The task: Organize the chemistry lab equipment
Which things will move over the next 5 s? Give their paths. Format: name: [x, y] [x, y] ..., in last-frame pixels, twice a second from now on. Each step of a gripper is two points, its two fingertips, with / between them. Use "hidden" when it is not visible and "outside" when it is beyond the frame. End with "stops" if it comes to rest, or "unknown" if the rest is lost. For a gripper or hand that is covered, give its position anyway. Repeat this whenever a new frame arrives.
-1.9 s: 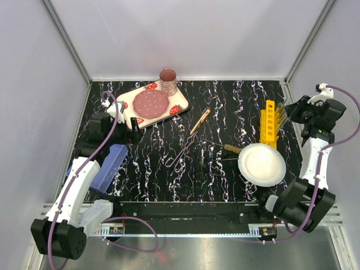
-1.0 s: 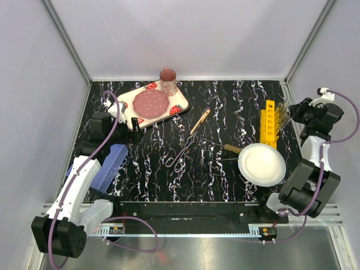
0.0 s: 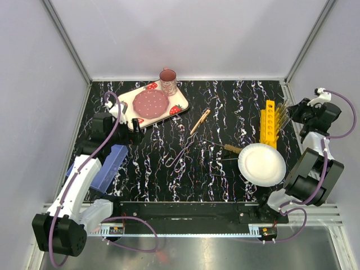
glass test tube: [283, 124] [283, 124] [282, 125] [282, 126] [280, 129] [279, 130] [278, 130] [278, 130] [278, 130] hidden hidden
robot's left gripper: [126, 134]/[144, 135] [126, 134]/[144, 135] [126, 134]/[144, 135] [126, 134]/[144, 135] [126, 134]/[144, 135] [126, 134]/[144, 135] [126, 134]/[144, 135] [125, 134]/[143, 135] [136, 142]/[152, 142] [164, 144]/[180, 147] [180, 143]/[191, 147]
robot's right gripper: [290, 108]/[292, 108] [290, 107]/[292, 108] [287, 110]/[290, 111] [286, 112]/[289, 113] [284, 116]/[287, 117] [282, 120]/[286, 120] [279, 123]/[286, 123] [272, 122]/[290, 120] [256, 125]/[268, 119] [244, 132]/[252, 125] [244, 133]/[252, 126]

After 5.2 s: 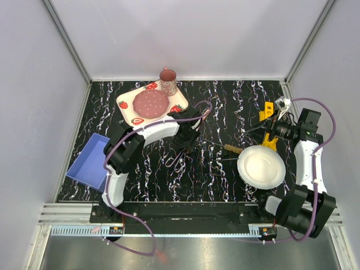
metal crucible tongs: [181, 153] [180, 153] [179, 152] [148, 150] [113, 151] [108, 162] [110, 166] [110, 166] [106, 163] [100, 163] [98, 164]
robot's left gripper: [182, 147]/[191, 151] [183, 149]/[189, 153] [183, 149]/[184, 150] [159, 139]/[161, 140] [109, 142]/[110, 142] [106, 157]/[107, 156] [107, 161]/[108, 161] [106, 158]/[107, 157] [104, 156]/[107, 153] [86, 148]/[100, 135] [88, 140]/[103, 128]

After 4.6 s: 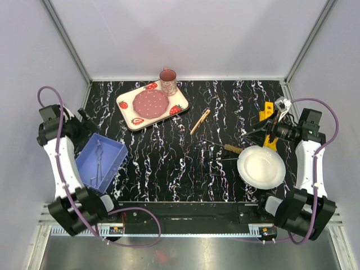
safety glasses: [220, 167] [220, 167] [220, 167] [220, 167] [220, 167] [220, 167] [220, 167] [219, 166] [207, 165] [158, 153] [117, 149]
robot's left gripper: [84, 141]/[99, 129] [87, 139]/[103, 128] [96, 140]/[110, 129] [137, 144]/[152, 143] [183, 157]/[199, 160] [201, 166]/[212, 168] [206, 167]/[209, 167] [206, 165]/[207, 165] [200, 164]/[200, 165] [172, 156]/[172, 156] [112, 146]/[112, 146]
robot's right gripper: [244, 135]/[251, 126] [244, 136]/[251, 125] [250, 128]/[263, 119] [246, 131]/[255, 123] [241, 141]/[251, 134] [240, 145]/[249, 138] stops

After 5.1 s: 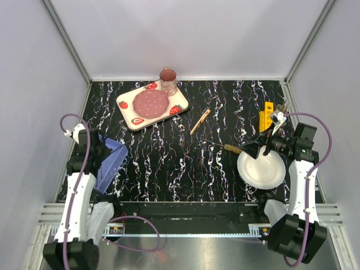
safety glasses: [107, 150] [100, 151] [100, 156] stops
test tube brush: [225, 147] [225, 147] [225, 147] [225, 147] [225, 147] [225, 147] [228, 144] [219, 142] [207, 140] [206, 141] [201, 142]
robot's left gripper: [105, 151]/[105, 150] [91, 159]/[92, 158] [90, 167]/[96, 158] [100, 154]/[112, 140] [124, 149]/[136, 143] [125, 147]/[138, 143] [127, 147]/[139, 143] [135, 149]/[146, 145] [171, 145]/[182, 139] [190, 127]/[197, 123] [198, 123]/[198, 123]
robot's right gripper: [240, 146]/[249, 138] [240, 146]/[249, 138] [240, 146]/[249, 138] [240, 146]/[249, 138] [235, 145]/[245, 136] [229, 157]/[240, 146] [233, 151]/[237, 146] [226, 142]/[226, 142] [205, 142]/[205, 142] stops

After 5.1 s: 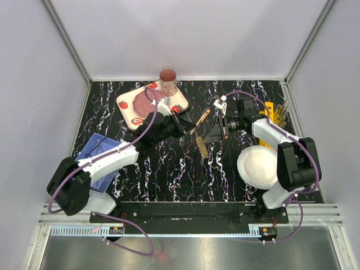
test tube brush: [200, 142] [147, 145] [111, 154] [100, 156] [103, 162] stops
wooden test tube clamp: [200, 121] [200, 121] [200, 121] [200, 121] [200, 121] [200, 121] [200, 121] [200, 121] [199, 122] [196, 123] [189, 125]
robot's left gripper: [195, 125]/[195, 125] [141, 128]/[141, 128] [106, 137]/[106, 137] [99, 137]/[99, 137] [99, 143]/[103, 144] [87, 143]/[109, 141] [123, 132]/[142, 130] [179, 126]/[193, 127] [192, 127]/[201, 128] [194, 131]/[196, 131] [181, 133]/[181, 133]
robot's right gripper: [203, 142]/[203, 141] [206, 146]/[208, 139] [207, 149]/[211, 140] [208, 149]/[211, 140] [208, 149]/[211, 140] [209, 148]/[213, 139] [209, 132]/[218, 124] [225, 126]/[233, 124] stops

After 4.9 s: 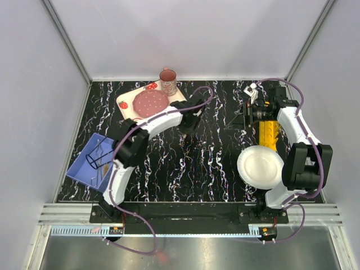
test tube brush: [104, 163] [104, 163] [104, 163] [104, 163] [105, 171] stops
wooden test tube clamp: [193, 124] [156, 134] [119, 143] [99, 146] [105, 145] [106, 146] [106, 145] [111, 150] [111, 152] [108, 154] [108, 154]
robot's left gripper: [186, 133]/[186, 133] [134, 141]/[134, 141] [108, 155]/[108, 155] [109, 144]/[109, 144] [112, 139]/[112, 139] [113, 140]/[113, 140] [112, 138]/[112, 138] [118, 145]/[118, 145] [115, 150]/[112, 145] [110, 140]/[105, 123] [104, 126]/[117, 113]
robot's right gripper: [227, 127]/[232, 124] [227, 128]/[232, 125] [227, 128]/[232, 126] [227, 128]/[232, 126] [227, 129]/[232, 126] [227, 129]/[232, 126] [227, 129]/[232, 126] [227, 129]/[232, 126] [227, 130]/[232, 127] [228, 129]/[234, 126] [241, 119]/[256, 111]

